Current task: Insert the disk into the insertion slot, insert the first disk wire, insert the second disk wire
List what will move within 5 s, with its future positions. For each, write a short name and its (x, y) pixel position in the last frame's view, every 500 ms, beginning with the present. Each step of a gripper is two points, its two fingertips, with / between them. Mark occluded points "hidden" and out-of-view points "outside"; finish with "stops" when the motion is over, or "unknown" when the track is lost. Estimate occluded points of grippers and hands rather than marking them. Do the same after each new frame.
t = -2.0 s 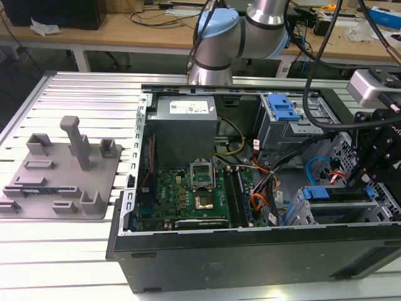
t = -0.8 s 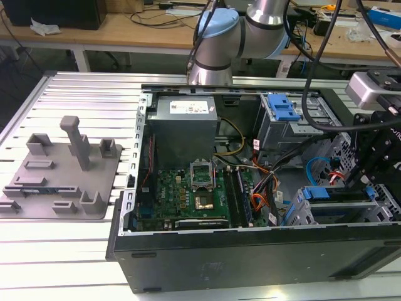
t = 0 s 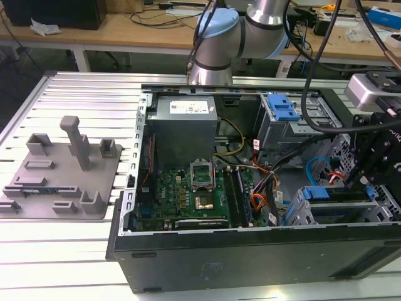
gripper: (351, 182)/(353, 185) (350, 183)/(352, 186) (348, 182)/(351, 189) (355, 170)/(362, 181) (363, 161)/(370, 172) (363, 160)/(371, 171) (363, 160)/(371, 171) (362, 158)/(369, 169) (358, 156)/(367, 165) (351, 152)/(359, 161) (345, 153)/(353, 162)

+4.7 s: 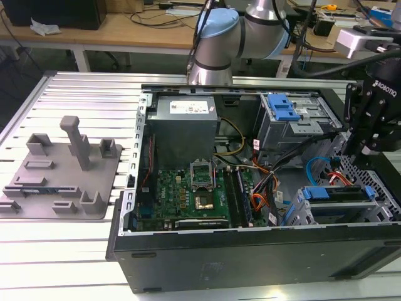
gripper: (349, 153)/(356, 162) (343, 154)/(350, 162) (339, 154)/(347, 162) (334, 154)/(342, 163) (334, 157)/(342, 165) (329, 156)/(337, 163) stops

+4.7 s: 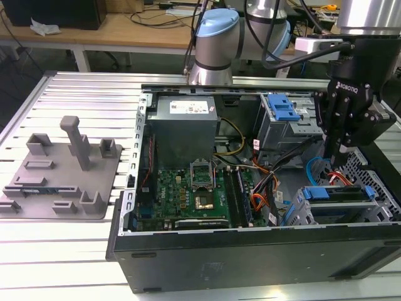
gripper: (327, 156)/(336, 163) (328, 156)/(336, 163) (329, 157)/(337, 163) (329, 157)/(337, 163) (331, 160)/(333, 162) (331, 160)/(333, 162) (331, 163)/(333, 165) (333, 166)/(336, 168) (333, 167)/(335, 169) (328, 162)/(330, 165) (328, 162)/(330, 164)

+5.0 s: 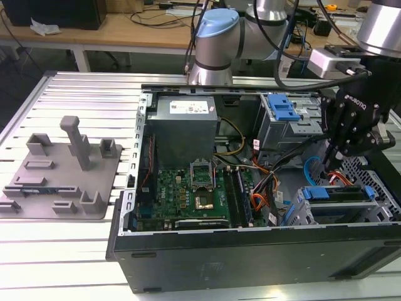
gripper: (328, 162)/(330, 164) (331, 163)/(333, 166) (333, 163)/(336, 166) (333, 162)/(335, 164) (337, 168)/(339, 171) (337, 170)/(339, 173) (336, 173)/(338, 176) stops

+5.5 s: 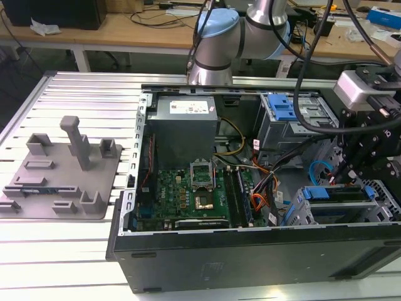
gripper: (339, 175)/(341, 178) (340, 177)/(342, 180) (340, 179)/(342, 182) (341, 179)/(343, 183) (341, 179)/(343, 183) (341, 180)/(343, 183) (341, 181)/(343, 184) (340, 181)/(342, 185) stops

